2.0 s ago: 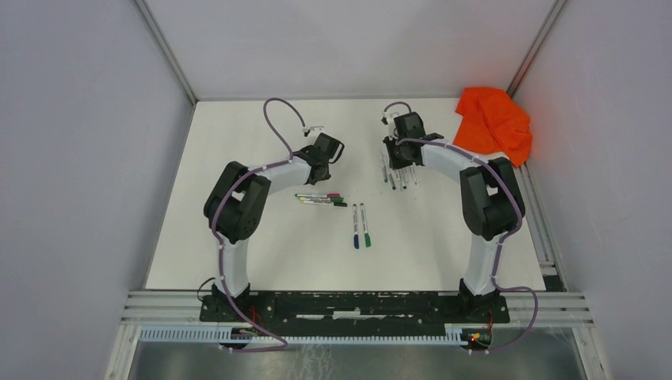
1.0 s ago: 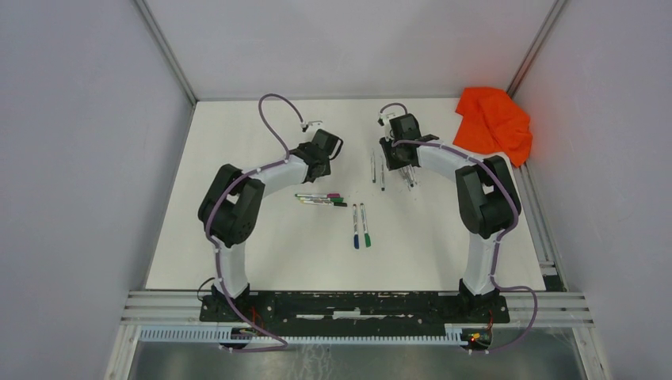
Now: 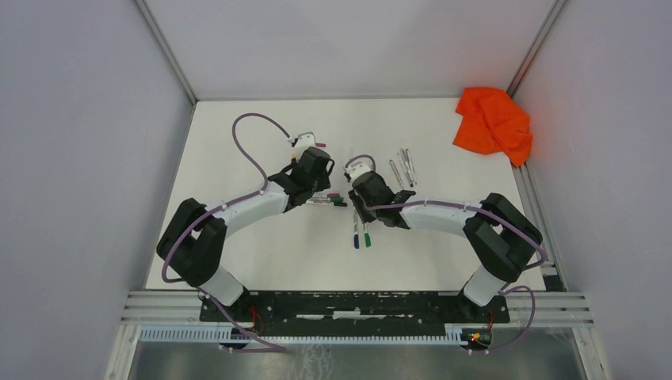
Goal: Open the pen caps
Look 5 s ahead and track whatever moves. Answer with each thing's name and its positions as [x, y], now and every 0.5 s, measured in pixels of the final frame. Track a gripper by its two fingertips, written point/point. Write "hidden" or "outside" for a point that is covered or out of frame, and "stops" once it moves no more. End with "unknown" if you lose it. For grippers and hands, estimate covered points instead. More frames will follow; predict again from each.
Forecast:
white marker with green tip: [365, 225] [365, 225] [372, 218] [373, 204] [366, 186] [359, 181] [360, 183] [361, 185] [367, 179] [373, 170] [377, 157]
green pen cap: [368, 240] [369, 240] [376, 233] [378, 219] [369, 204] [362, 200] [361, 203] [360, 205] [363, 197] [367, 188] [373, 175]
robot's left gripper: [313, 179]/[325, 177] [311, 182]/[322, 179] [308, 181]/[321, 178] [329, 186]/[341, 185] [355, 193]/[363, 195] [362, 196]/[367, 198] [365, 198]/[366, 199] [364, 203]/[365, 203] [364, 202]/[365, 202] [370, 194]/[371, 195] [371, 181]/[372, 182]
robot's right gripper: [361, 212]/[367, 208] [361, 213]/[365, 211] [364, 212]/[364, 212] [367, 185]/[367, 185] [362, 171]/[362, 171] [357, 165]/[357, 165] [359, 166]/[359, 166] [358, 173]/[361, 172] [360, 170]/[360, 170] [373, 161]/[373, 161] [376, 148]/[376, 148]

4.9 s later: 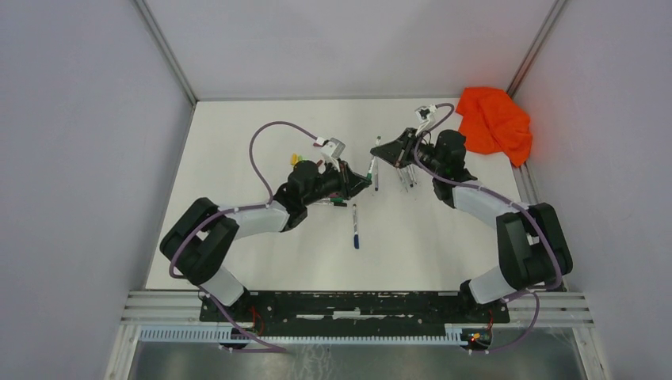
white marker with green tip: [374, 158] [399, 145] [402, 133] [390, 150] [374, 171] [368, 175] [369, 174] [397, 138] [397, 131] [387, 157] [390, 167]
green pen cap: [370, 177] [393, 162] [395, 150] [387, 164] hidden hidden hidden hidden hidden hidden hidden
robot's left gripper: [370, 182]/[371, 183] [364, 204]/[364, 204] [354, 203]/[359, 205] [358, 194]/[373, 200] [363, 190]/[377, 196] [367, 192]/[377, 197] [371, 196]/[371, 196] [383, 214]/[383, 214] [364, 182]/[364, 182] [323, 163]/[323, 163] [327, 165]/[327, 165]
robot's right gripper: [375, 148]/[375, 148] [401, 133]/[401, 133] [406, 119]/[406, 119] [390, 140]/[390, 140] [372, 164]/[372, 164] [366, 165]/[366, 165] [368, 166]/[368, 166] [400, 126]/[400, 126] [401, 110]/[401, 110] [386, 149]/[386, 149] [389, 160]/[389, 160]

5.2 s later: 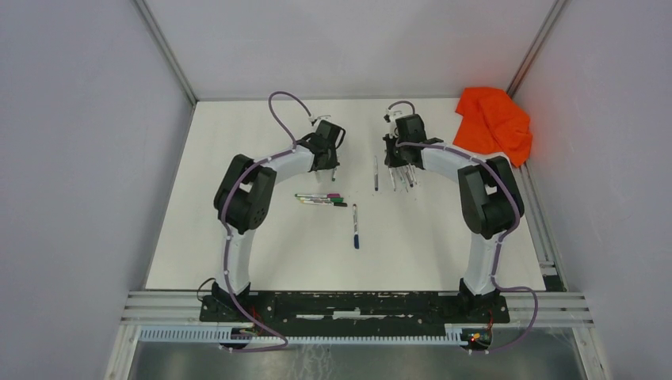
green pen cap: hidden hidden hidden hidden hidden [342, 172] hidden [327, 172] [327, 172] hidden hidden
white marker with blue tip: [356, 226] [356, 226] [356, 226] [356, 226] [356, 226] [356, 226] [356, 226] [356, 226] [363, 225] [377, 223] [370, 199]
blue pen cap: [356, 241] [356, 241] [356, 241] [356, 241] [356, 241] [356, 241] [356, 241] [356, 241] [370, 239] [383, 238] [376, 217]
thin white uncapped pen: [336, 164] [349, 165] [369, 167] [378, 168] [380, 168] hidden [380, 168] stops
robot's left gripper: [329, 164]/[330, 163] [339, 161]/[340, 160] [364, 167]/[365, 167] [374, 171]/[375, 171] [363, 170]/[369, 170] [324, 170]/[331, 169] [317, 172]/[328, 170] [316, 164]/[329, 160] [314, 165]/[327, 161] [329, 182]/[340, 179] [357, 200]/[366, 202]
robot's right gripper: [389, 161]/[389, 161] [390, 164]/[391, 164] [388, 166]/[396, 165] [400, 158]/[409, 157] [388, 183]/[397, 180] [365, 199]/[374, 195] [354, 212]/[363, 208] [352, 216]/[361, 212] [357, 212]/[357, 212] [371, 208]/[371, 208] [367, 177]/[367, 177]

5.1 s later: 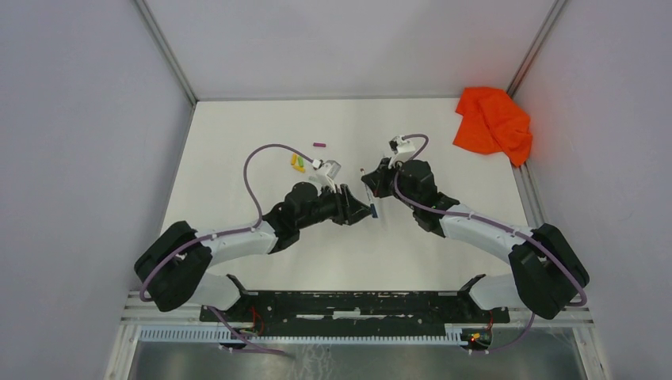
white marker with blue tip: [369, 193] [369, 191] [370, 189] [371, 187] [377, 190] [377, 189] [400, 163] [405, 159] [407, 163] [403, 171] [402, 174]
robot's left gripper: [363, 206]/[372, 208] [368, 206]/[376, 209] [374, 205]/[377, 206] [375, 208]/[377, 209] [378, 212]/[380, 213] [377, 212]/[378, 213] [374, 211]/[375, 212] [366, 180]/[368, 180] [326, 159]/[328, 159] [313, 162]/[316, 162] [310, 165]/[317, 164]
robot's right gripper: [364, 177]/[364, 177] [359, 174]/[359, 174] [359, 170]/[359, 170] [371, 171]/[371, 171] [372, 175]/[375, 175] [372, 178]/[372, 178] [394, 152]/[394, 152] [403, 135]/[403, 135] [403, 159]/[403, 159] [397, 159]/[397, 159] [394, 164]/[398, 163]

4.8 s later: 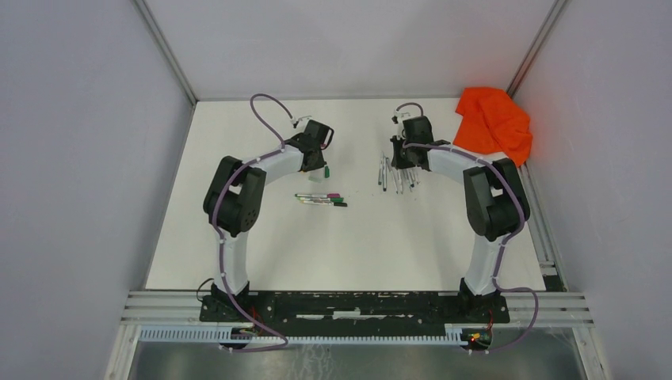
white marker with magenta tip: [318, 195] [318, 195] [318, 195] [318, 195] [318, 195] [318, 195] [318, 195] [318, 195] [323, 192] [330, 189] [347, 171]
magenta pen cap: [334, 195] [334, 195] [334, 195] [334, 195] [334, 195] [334, 195] [334, 195] [334, 195] [338, 194] [344, 194] [357, 184]
white marker with black cap: [324, 204] [324, 204] [324, 204] [324, 204] [324, 204] [324, 204] [324, 204] [324, 205] [323, 214] stops
robot's left gripper: [311, 165]/[316, 164] [308, 162]/[318, 160] [298, 170]/[311, 165] [280, 176]/[295, 161] [261, 187]/[271, 169] [254, 191]/[263, 172] [253, 193]/[262, 174] [252, 193]/[260, 174] [251, 193]/[259, 174] [257, 190]/[268, 172] [296, 180]/[309, 169]
robot's right gripper: [396, 163]/[396, 163] [394, 165]/[400, 164] [374, 158]/[382, 153] [330, 172]/[335, 165] [308, 185]/[312, 178] [307, 193]/[310, 187] [308, 195]/[310, 189] [307, 197]/[309, 191] [315, 188]/[315, 188] [322, 187]/[322, 187] [343, 161]/[343, 161]

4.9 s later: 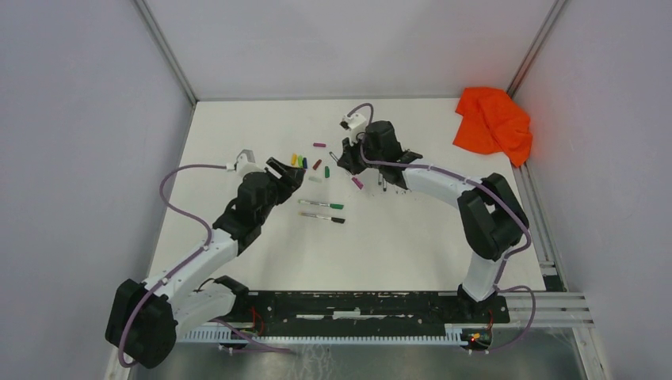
white marker with magenta tip: [346, 170] [350, 175] [348, 172] [348, 171] [351, 170] [355, 171] [361, 163] [382, 142] [390, 156] [397, 173] [399, 176]
magenta pen cap: [357, 183] [355, 192] [352, 189] hidden hidden hidden hidden [373, 200] hidden hidden hidden
robot's left gripper: [289, 181]/[302, 169] [332, 184]/[344, 181] [346, 190]/[357, 189] [355, 188]/[360, 188] [359, 189]/[359, 189] [361, 190]/[361, 190] [362, 189]/[362, 189] [377, 204]/[377, 204] [345, 169]/[345, 169] [310, 170]/[311, 170] [303, 171]/[310, 169]
robot's right gripper: [339, 162]/[339, 162] [346, 165]/[346, 165] [345, 157]/[345, 157] [346, 161]/[346, 161] [349, 162]/[349, 162] [351, 164]/[353, 164] [351, 166]/[351, 166] [376, 138]/[376, 138] [384, 139]/[384, 139] [392, 168]/[392, 168] [394, 172]/[396, 172]

